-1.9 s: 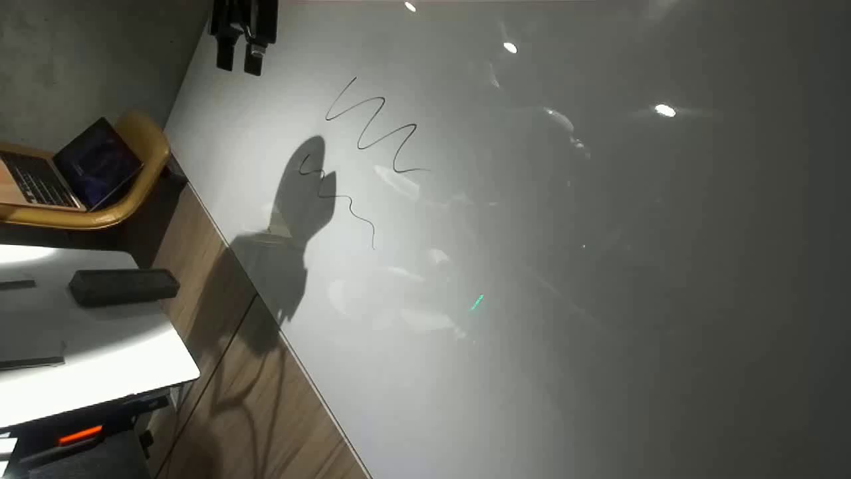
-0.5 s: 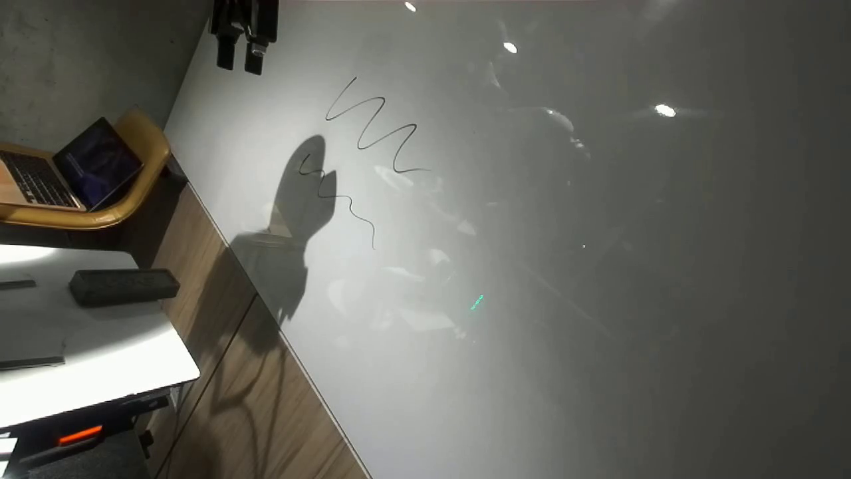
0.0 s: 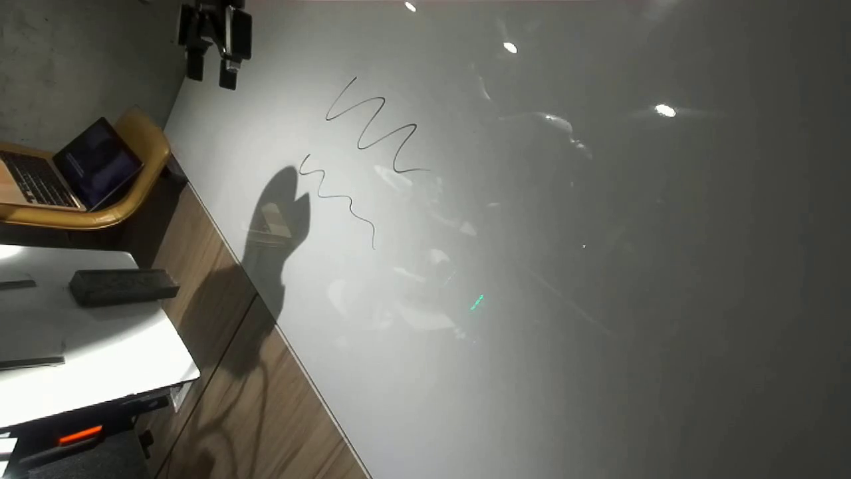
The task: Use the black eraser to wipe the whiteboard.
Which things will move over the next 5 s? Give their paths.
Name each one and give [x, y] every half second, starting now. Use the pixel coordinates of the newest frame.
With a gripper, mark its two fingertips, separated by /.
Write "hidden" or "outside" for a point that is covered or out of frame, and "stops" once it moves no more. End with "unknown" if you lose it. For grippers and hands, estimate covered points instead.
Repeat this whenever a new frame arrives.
black eraser: [124, 287] [124, 287] [124, 287] [124, 287] [124, 287] [124, 287] [124, 287] [124, 287] [124, 287] [150, 250] [193, 188]
gripper: [226, 89]/[195, 81] [195, 157]/[165, 141] [188, 203]/[161, 180] [161, 244]/[136, 218] [148, 271]/[125, 241] [144, 281]/[121, 251] [140, 291]/[117, 259] [136, 300]/[112, 267] [126, 297]/[110, 275] [135, 281]/[120, 263] [198, 193]/[177, 184]

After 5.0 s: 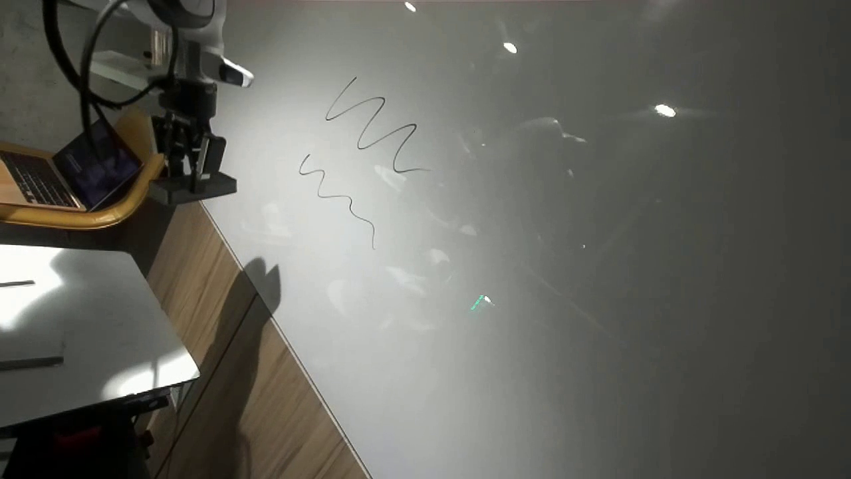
black eraser: [193, 188] [236, 149] [280, 111] [321, 75] [334, 88] [360, 104] [405, 129] [415, 145] [424, 161] [399, 142] [359, 122]
gripper: [198, 193]/[177, 184] [283, 116]/[263, 114] [342, 80]/[323, 81] [327, 80]/[309, 79] [339, 94]/[321, 93] [362, 107]/[344, 108] [428, 143]/[407, 145] [454, 172]/[432, 173] [429, 177]/[410, 176] [402, 156]/[384, 155] [364, 139]/[347, 139]

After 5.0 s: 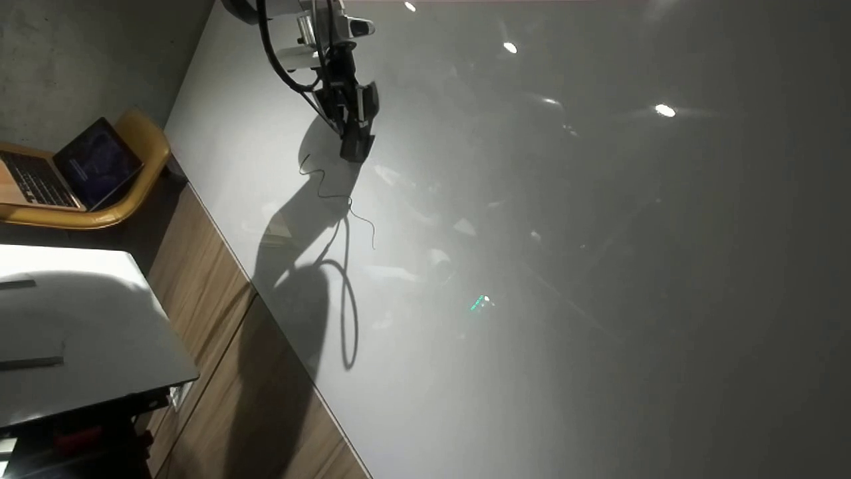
black eraser: [359, 122] [338, 109] [323, 104] [307, 130] [318, 159] [355, 179] [392, 198] [396, 213] [369, 224] [390, 229] [403, 227]
gripper: [364, 139]/[347, 139] [342, 124]/[326, 124] [326, 118]/[310, 117] [310, 143]/[294, 141] [297, 184]/[281, 181] [327, 189]/[309, 189] [385, 218]/[366, 218] [414, 241]/[394, 238] [357, 240]/[340, 236] [393, 251]/[374, 248] [420, 252]/[400, 250]

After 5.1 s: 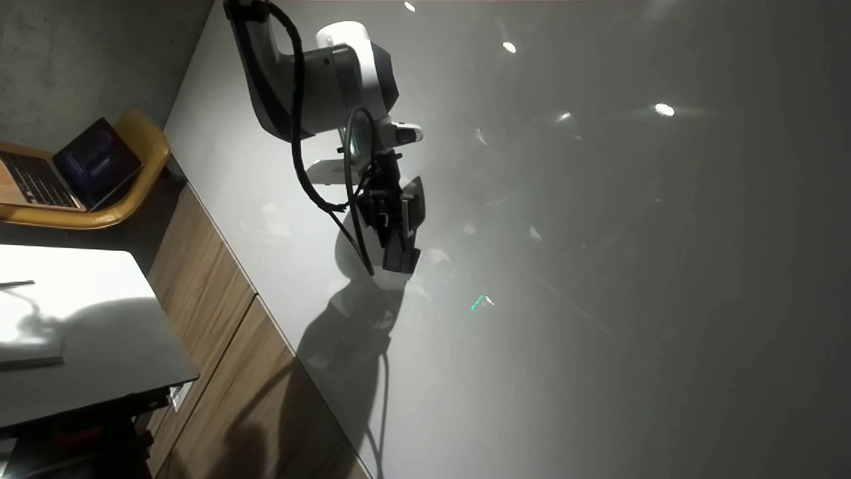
black eraser: [403, 226] [354, 213] [303, 222] [198, 230] [184, 213] [137, 251] [117, 275] [120, 292] [121, 299] stops
gripper: [408, 249]/[388, 246] [359, 234]/[341, 231] [302, 233]/[284, 229] [198, 237]/[180, 231] [189, 221]/[169, 211] [127, 270]/[109, 253] [121, 289]/[103, 270] [138, 294]/[108, 262] [166, 285]/[137, 257] [172, 264]/[142, 246] [195, 223]/[168, 209]

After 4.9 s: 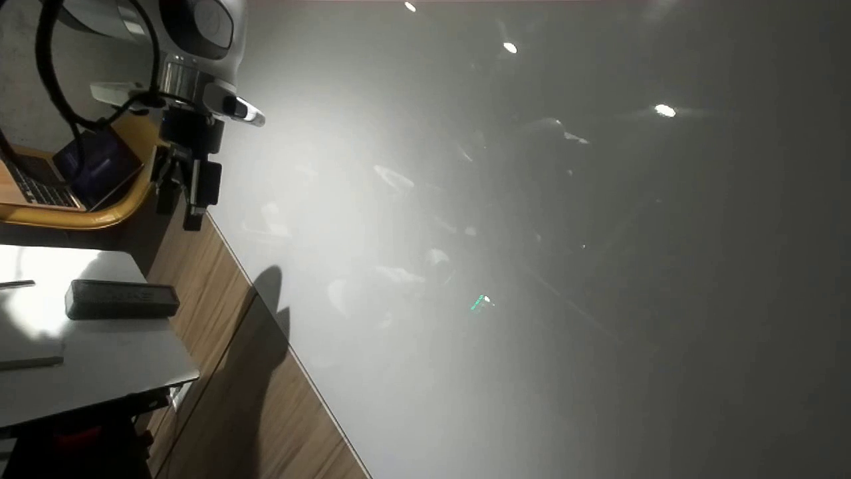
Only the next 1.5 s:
gripper: [191, 231]/[165, 216] [206, 159]/[177, 149] [193, 131]/[163, 123] [193, 131]/[163, 123]

